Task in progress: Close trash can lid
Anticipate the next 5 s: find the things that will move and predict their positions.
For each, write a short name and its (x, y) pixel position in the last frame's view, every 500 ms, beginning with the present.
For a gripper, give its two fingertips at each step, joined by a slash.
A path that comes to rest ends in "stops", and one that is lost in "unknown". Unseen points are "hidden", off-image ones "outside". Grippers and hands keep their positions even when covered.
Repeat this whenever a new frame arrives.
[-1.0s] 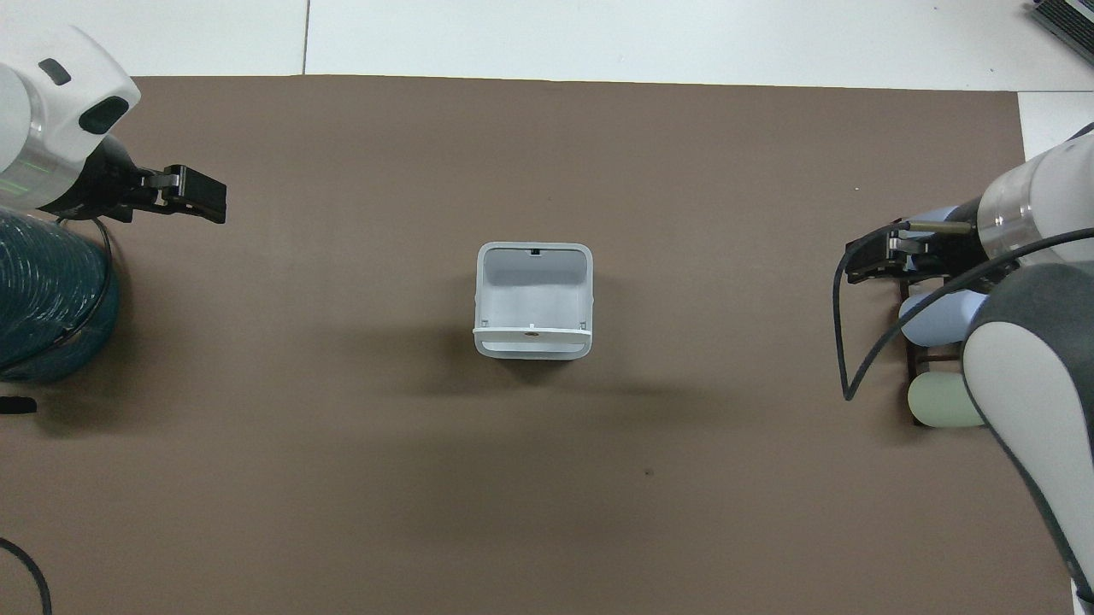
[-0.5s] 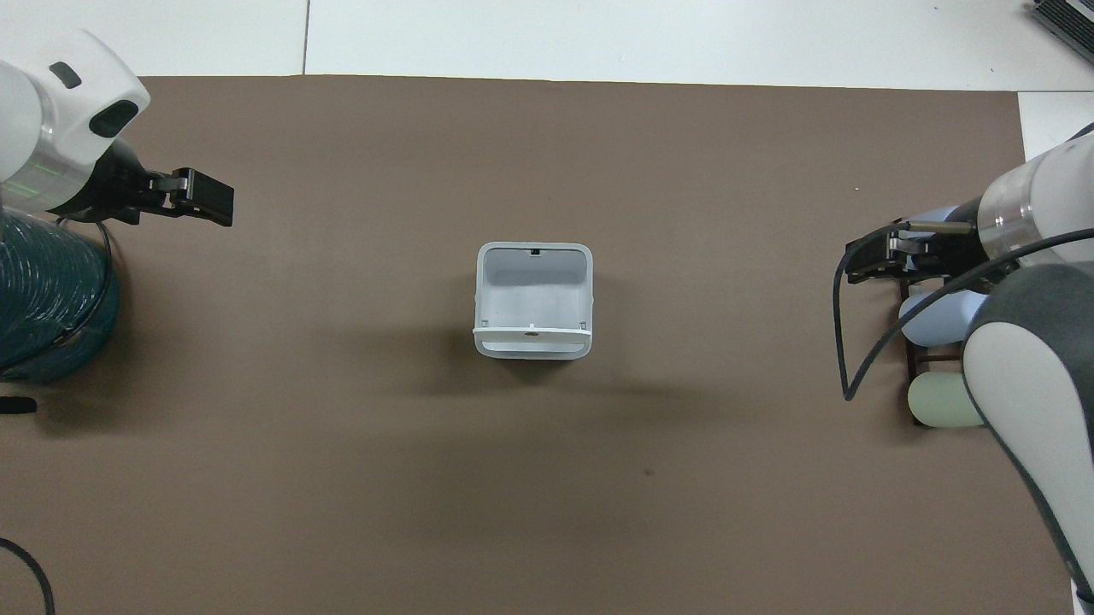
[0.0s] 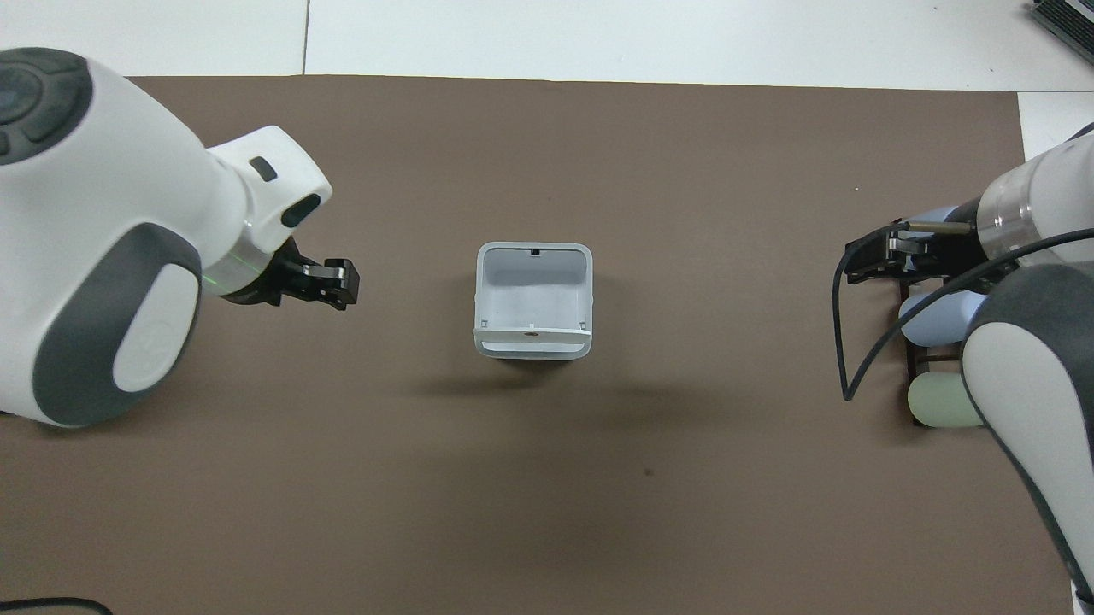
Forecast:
white trash can lid: (533, 340) (533, 340) (533, 337) (533, 324) (533, 308) stops
left gripper: (356, 277)/(350, 301) (490, 342)/(487, 358) (548, 346)/(547, 360) (559, 304)/(559, 320) (560, 276)/(562, 292) (559, 263)/(562, 279) (559, 259)/(562, 274) (556, 254)/(559, 269) (511, 237)/(514, 252) (385, 226)/(381, 251) (230, 231)/(226, 271)

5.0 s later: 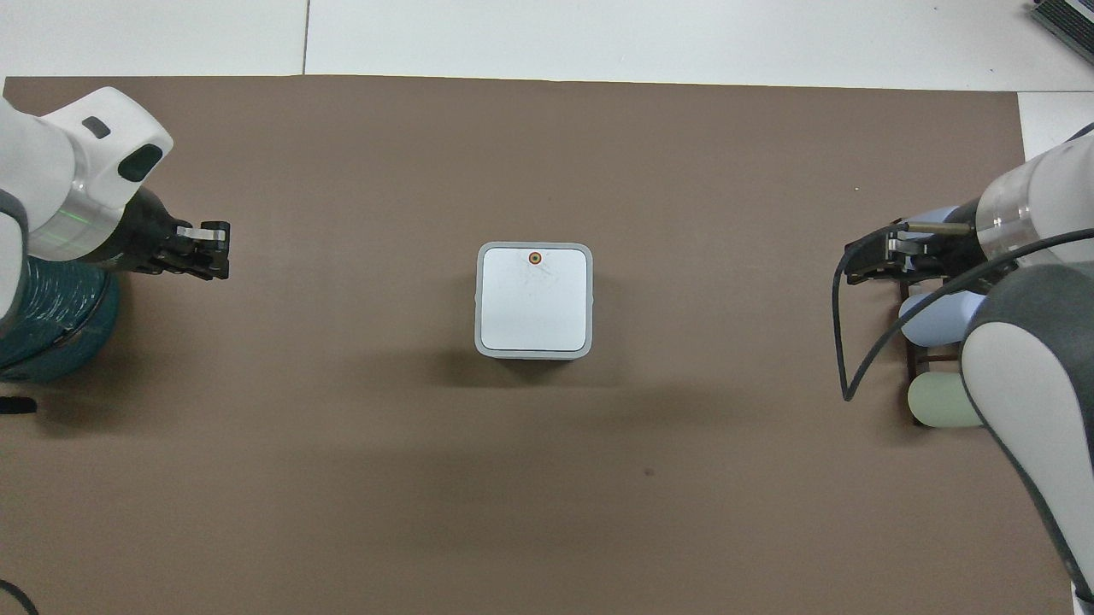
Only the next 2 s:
left gripper: (229, 231)/(226, 272) (236, 237)/(234, 268) (225, 232)/(223, 261) (200, 228)/(198, 259) (184, 227)/(184, 258)

